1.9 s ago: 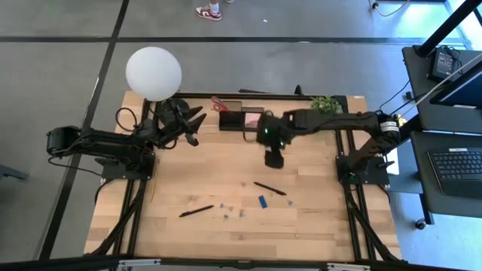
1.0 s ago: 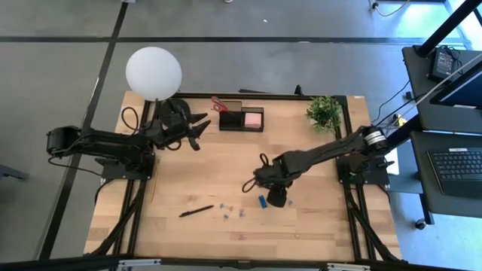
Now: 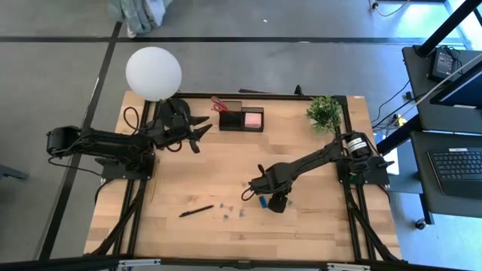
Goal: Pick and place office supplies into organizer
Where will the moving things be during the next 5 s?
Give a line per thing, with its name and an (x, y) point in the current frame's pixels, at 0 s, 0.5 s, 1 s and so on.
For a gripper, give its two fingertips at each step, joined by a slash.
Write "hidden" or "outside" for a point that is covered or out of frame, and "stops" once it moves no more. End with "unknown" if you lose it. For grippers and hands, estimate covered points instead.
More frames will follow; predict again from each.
black pen: hidden hidden hidden hidden hidden (245, 120) (237, 114) (230, 108) (227, 109) (224, 110) (223, 110)
robot's left gripper: (210, 118)/(212, 124) (210, 117)/(212, 124) (210, 117)/(212, 124) (210, 118)/(212, 125) (214, 121)/(216, 128) (219, 119)/(221, 127) (223, 117)/(223, 121) (229, 121)/(228, 123) stops
robot's right gripper: (283, 199)/(286, 190) (283, 196)/(286, 189) (284, 194)/(285, 190) (284, 192)/(285, 190) (275, 180)/(276, 178) (265, 146)/(266, 144) (240, 131)/(241, 131) (236, 134)/(236, 133) (231, 132)/(232, 132) (228, 134)/(229, 134) (228, 135)/(229, 135)

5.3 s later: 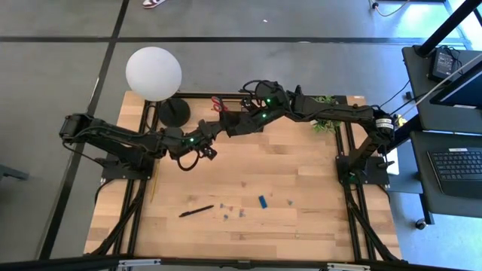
robot's left gripper: (229, 122)/(229, 123) (229, 123)/(229, 124) (224, 114)/(225, 115) (223, 98)/(224, 100) (223, 92)/(224, 93) (231, 93)/(233, 95) (233, 98)/(235, 99) (234, 102)/(235, 103) (233, 102)/(235, 104) (233, 99)/(236, 101) (234, 93)/(238, 97)
robot's right gripper: (228, 135)/(229, 135) (226, 132)/(228, 131) (237, 110)/(242, 105) (240, 112)/(245, 105) (244, 116)/(250, 108) (245, 119)/(251, 111) (245, 123)/(251, 114) (245, 123)/(251, 114) (245, 123)/(251, 115) (244, 126)/(250, 117) (247, 128)/(252, 119)

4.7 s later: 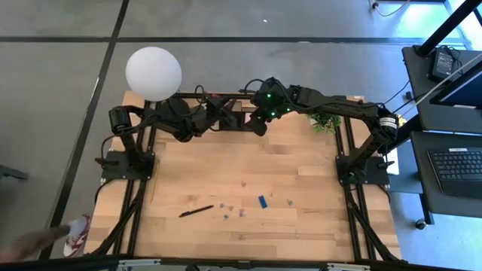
robot's left gripper: (233, 95)/(237, 98) (235, 96)/(239, 102) (226, 137)/(226, 143) (202, 182)/(201, 188) (196, 207)/(197, 213) (190, 215)/(193, 221) (196, 216)/(197, 221) (185, 203)/(190, 209) (183, 212)/(187, 219) stops

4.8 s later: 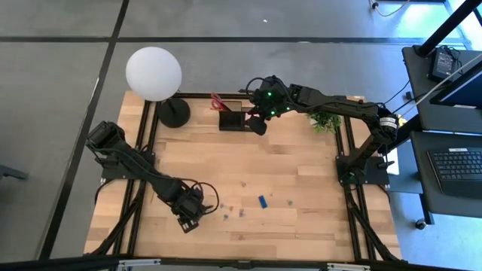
black pen: (197, 211) (197, 211) (197, 211) (197, 210) (199, 206) (200, 201) (205, 192) (218, 173) (235, 155) (244, 152) (248, 153)
robot's left gripper: (183, 212)/(186, 220) (180, 211)/(184, 218) (182, 210)/(184, 216) (183, 211)/(185, 214) (183, 211)/(184, 213) (186, 208)/(186, 209) (192, 201)/(192, 202) (209, 186)/(209, 187) (228, 170)/(229, 171) (236, 168)/(236, 168) (238, 167)/(239, 167)
robot's right gripper: (243, 124)/(248, 114) (243, 123)/(248, 114) (243, 123)/(248, 114) (243, 123)/(248, 114) (243, 123)/(248, 114) (243, 124)/(248, 114) (240, 146)/(238, 132) (237, 160)/(234, 145) (241, 166)/(236, 155) (242, 165)/(236, 156) (239, 162)/(237, 158)

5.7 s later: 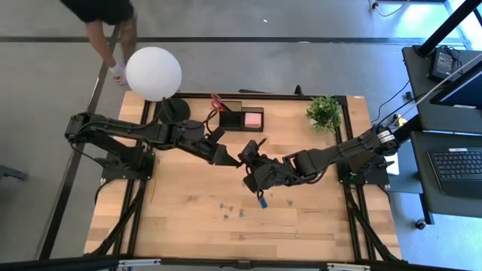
black pen: (252, 153) (252, 153) (246, 140) (238, 123) (230, 107) (222, 101) (222, 102) (225, 104) (226, 106) stops
robot's left gripper: (239, 164)/(239, 164) (238, 165)/(239, 166) (233, 171)/(233, 175) (228, 156)/(229, 162) (214, 133)/(218, 141) (207, 134)/(211, 142) (201, 125)/(205, 132) (200, 123)/(205, 130) stops
robot's right gripper: (240, 157)/(238, 155) (239, 157)/(238, 155) (240, 156)/(239, 154) (236, 141)/(236, 138) (221, 111)/(221, 108) (215, 100)/(215, 97) (215, 92)/(216, 90) (218, 98)/(218, 97) (221, 101)/(222, 99) (221, 102)/(222, 99) (220, 101)/(223, 93)

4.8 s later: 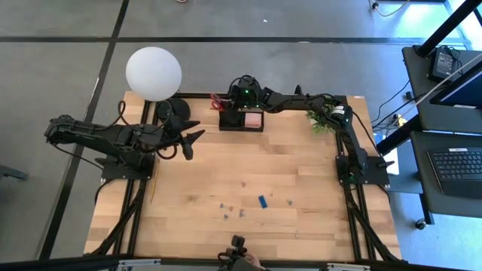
robot's left gripper: (200, 122)/(204, 129) (199, 119)/(203, 127) (202, 138)/(205, 146) (174, 155)/(181, 159) (166, 158)/(173, 161) (159, 161)/(165, 166) (160, 166)/(164, 173) (154, 180)/(159, 186) (154, 191)/(161, 196) (151, 194)/(158, 198) (150, 193)/(158, 196)
robot's right gripper: (220, 103)/(222, 98) (225, 96)/(229, 86) (248, 111)/(252, 102) (249, 112)/(252, 103) (245, 108)/(248, 98) stops

